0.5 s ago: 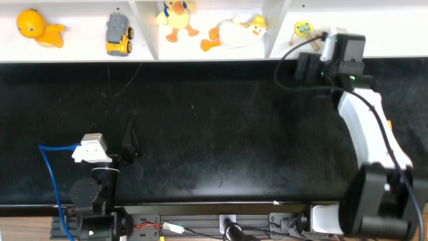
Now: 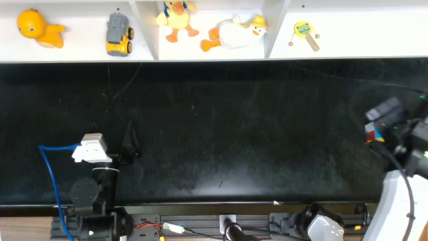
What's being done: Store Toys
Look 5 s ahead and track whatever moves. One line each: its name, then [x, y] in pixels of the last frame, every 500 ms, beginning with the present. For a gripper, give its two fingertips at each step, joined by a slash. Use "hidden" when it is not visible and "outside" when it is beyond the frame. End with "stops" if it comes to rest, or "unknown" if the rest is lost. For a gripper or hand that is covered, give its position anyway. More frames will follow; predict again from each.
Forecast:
multicolored puzzle cube: [379, 131] [379, 131] [379, 131] [377, 130] [376, 129] [375, 130] [384, 112] [391, 91] [386, 67] [378, 41] [373, 28]
robot's right gripper: [382, 112]/[410, 143] [392, 117]/[406, 151] [381, 122]/[395, 152] [377, 125]/[389, 151] [371, 121]/[382, 139] [371, 125]/[380, 139] [377, 114]/[389, 128] [391, 88]/[411, 100] [381, 51]/[403, 54] [369, 31]/[388, 31] [362, 30]/[380, 30]

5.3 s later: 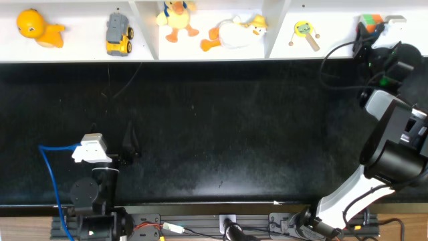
robot's right gripper: [362, 24]/[379, 23] [351, 28]/[382, 28] [364, 41]/[401, 47] [307, 88]/[351, 77] [295, 149]/[335, 137] [296, 141]/[337, 127] [280, 127]/[317, 116] [295, 119]/[329, 120] stops

